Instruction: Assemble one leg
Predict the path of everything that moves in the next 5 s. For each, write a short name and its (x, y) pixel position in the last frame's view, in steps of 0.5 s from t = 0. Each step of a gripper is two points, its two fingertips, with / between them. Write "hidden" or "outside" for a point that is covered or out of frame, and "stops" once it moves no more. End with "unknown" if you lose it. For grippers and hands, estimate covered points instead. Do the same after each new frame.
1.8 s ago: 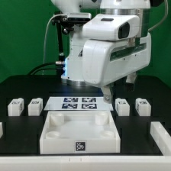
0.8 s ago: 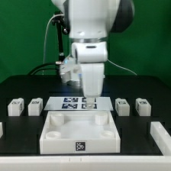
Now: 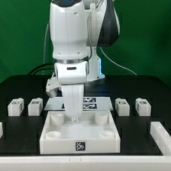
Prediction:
white square tabletop: (80, 133) (82, 130) (82, 130) (104, 137) (122, 141) (124, 142) stops
gripper: (74, 122)/(74, 112) (74, 118)/(74, 116) (74, 117)/(74, 116) (92, 124)/(92, 123) (110, 129)/(110, 128) (110, 131)/(109, 126) (111, 135)/(108, 123) (111, 134)/(108, 122) (132, 107)/(136, 99) (133, 104)/(150, 97) (141, 103)/(165, 100)

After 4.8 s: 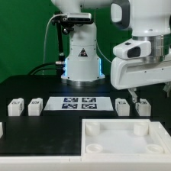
white table leg with tags: (143, 107) (143, 107) (143, 107) (143, 107) (143, 107) (145, 107) (147, 107) (146, 99) (143, 80) (137, 77) (134, 84)
gripper: (139, 102)/(161, 97) (140, 103)/(164, 100) (137, 101)/(161, 99) (137, 103)/(161, 102) (138, 106)/(161, 105) (137, 107)/(158, 106) (143, 107)/(153, 106) (142, 102)/(152, 102) (136, 69)/(147, 68) (127, 71)/(140, 69) (126, 80)/(141, 78)

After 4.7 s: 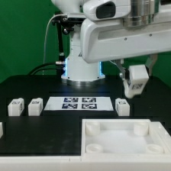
white table leg with tags: (136, 81) (132, 86) (148, 97) (155, 118) (157, 125) (158, 128) (155, 130) stops
gripper: (129, 79)/(143, 77) (124, 81)/(139, 80) (142, 92)/(157, 90) (148, 114)/(163, 112) (150, 119)/(165, 117) (150, 122)/(165, 120) (149, 125)/(164, 123) (140, 127)/outside (139, 126)/outside (132, 119)/(166, 113) (139, 122)/outside

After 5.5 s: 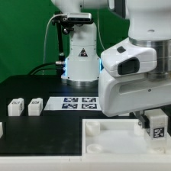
gripper: (147, 127)/outside (150, 125)/(167, 126) (151, 123)/(164, 128) (147, 122)/(167, 130) (138, 125)/outside (145, 126)/outside (153, 125)/(167, 122) (148, 124)/(164, 126) (152, 122)/(162, 127) (157, 122)/(165, 128) (144, 119)/outside

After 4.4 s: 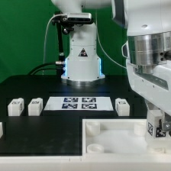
gripper: (157, 122)/(165, 128) (144, 119)/outside (143, 123)/outside (142, 128)/outside (151, 124)/(168, 127) (156, 123)/(164, 128) (154, 121)/(167, 131) (143, 124)/outside (145, 126)/outside (151, 124)/outside (154, 123)/(165, 129)

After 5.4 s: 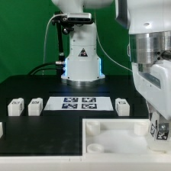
white table leg with tags: (160, 133) (157, 133) (157, 133) (157, 133) (156, 133) (159, 133) (157, 133) (157, 133) (157, 133) (156, 134) (155, 134)
gripper: (156, 123)/(162, 129) (143, 125)/(169, 133) (138, 128)/outside (143, 128)/(169, 127) (148, 127)/(164, 129) (155, 125)/(161, 131) (151, 123)/(168, 135) (139, 126)/outside (140, 128)/outside (149, 127)/(165, 128) (151, 125)/(159, 131)

